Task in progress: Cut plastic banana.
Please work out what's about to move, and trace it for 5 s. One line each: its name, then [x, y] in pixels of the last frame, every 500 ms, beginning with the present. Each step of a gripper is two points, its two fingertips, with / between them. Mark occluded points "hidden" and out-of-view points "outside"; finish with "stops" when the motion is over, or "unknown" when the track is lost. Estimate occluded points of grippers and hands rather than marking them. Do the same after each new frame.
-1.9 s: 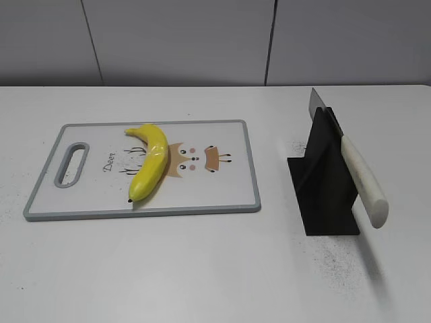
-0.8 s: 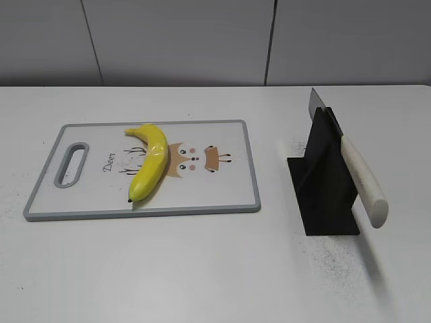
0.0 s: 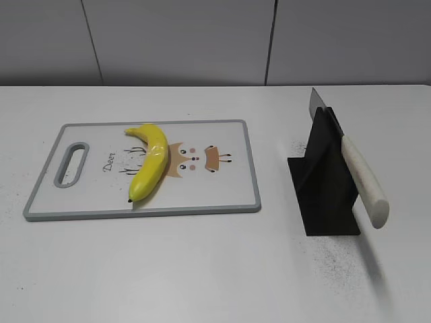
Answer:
kitchen knife with white handle: [348, 157] [348, 157] [348, 157] [348, 157] [348, 157] [348, 157] [348, 157] [349, 157] [352, 146] [357, 97] [337, 43]
robot's right gripper: outside outside outside outside outside [368, 160]/[419, 156] [349, 190]/[396, 188] [355, 198]/[373, 198] [356, 187]/[370, 187] [363, 121]/[377, 122] [356, 69]/[369, 66]

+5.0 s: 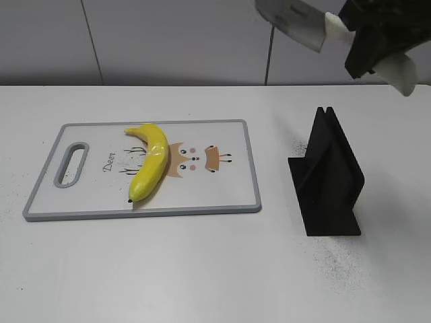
kitchen knife with white handle: [335, 39] [265, 31] [205, 57] [182, 56] [176, 58] [176, 77] [185, 140] [185, 139] [177, 101] [177, 83] [177, 64]
robot's left gripper: outside outside [23, 7]/[38, 45] [99, 18]/[106, 52] [107, 43]/[111, 65] [117, 80]/[117, 81] [133, 147]/[133, 148] [132, 145]/[132, 146] [111, 83]/[111, 84] [104, 67]/[104, 68] [93, 4]/[107, 43]
robot's right gripper: [355, 67]/[367, 64] [315, 58]/[320, 51] [272, 73]/[272, 65] [246, 70]/[245, 62] [241, 73]/[239, 65] [236, 88]/[235, 81] [234, 153]/[233, 147] [233, 151]/[233, 146] [232, 93]/[233, 86] [234, 76]/[234, 68] [235, 76]/[235, 69]

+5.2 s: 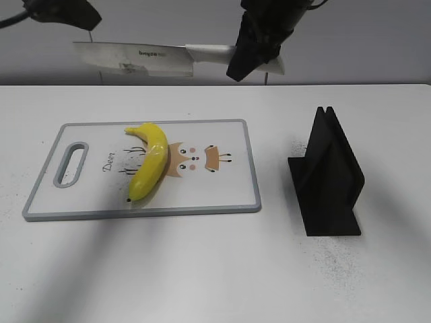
kitchen knife with white handle: [176, 59] [230, 23] [279, 29] [339, 65] [364, 99] [366, 128] [358, 147] [352, 154] [348, 155] stops
robot's left gripper: outside/[94, 24] outside/[24, 33] outside outside outside outside stops
robot's right gripper: [235, 75]/[237, 69] [266, 36]/[274, 32] [301, 64]/[312, 62] [367, 88]/[381, 87] [376, 128]/[391, 128] [374, 156]/[388, 156] [365, 172]/[379, 172] [354, 179]/[367, 180] [333, 173]/[388, 174] [399, 149]/outside outside

